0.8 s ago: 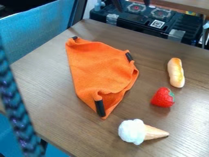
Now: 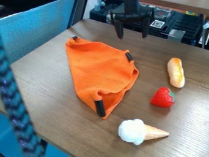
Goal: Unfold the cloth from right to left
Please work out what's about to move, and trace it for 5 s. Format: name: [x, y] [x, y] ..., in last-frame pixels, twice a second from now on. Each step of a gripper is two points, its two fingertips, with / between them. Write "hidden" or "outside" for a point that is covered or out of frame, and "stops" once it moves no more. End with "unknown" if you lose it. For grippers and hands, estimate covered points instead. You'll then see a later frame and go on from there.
orange cloth with black tape: [100, 73] [100, 73] [100, 73] [100, 73] [100, 73] [100, 73] [99, 73] [97, 73] [90, 76] [81, 79] [78, 80]
black robot gripper: [121, 39]/[144, 38] [119, 52]/[142, 53] [120, 56]/[139, 57] [125, 59]/[134, 60] [127, 60]/[132, 60] [124, 59]/[128, 59] [112, 54]/[117, 53] [87, 51]/[91, 50] [59, 53]/[63, 52] [42, 57]/[47, 56] [33, 60]/[37, 60]

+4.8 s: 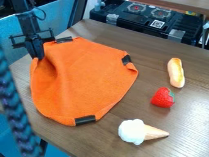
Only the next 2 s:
orange cloth with black tape: [79, 80] [76, 79] [72, 79] [70, 79] [69, 80]
black robot gripper: [37, 60]/[41, 60] [27, 61]/[31, 60] [17, 60]/[21, 60] [9, 58]/[17, 57] [3, 57]/[18, 55]

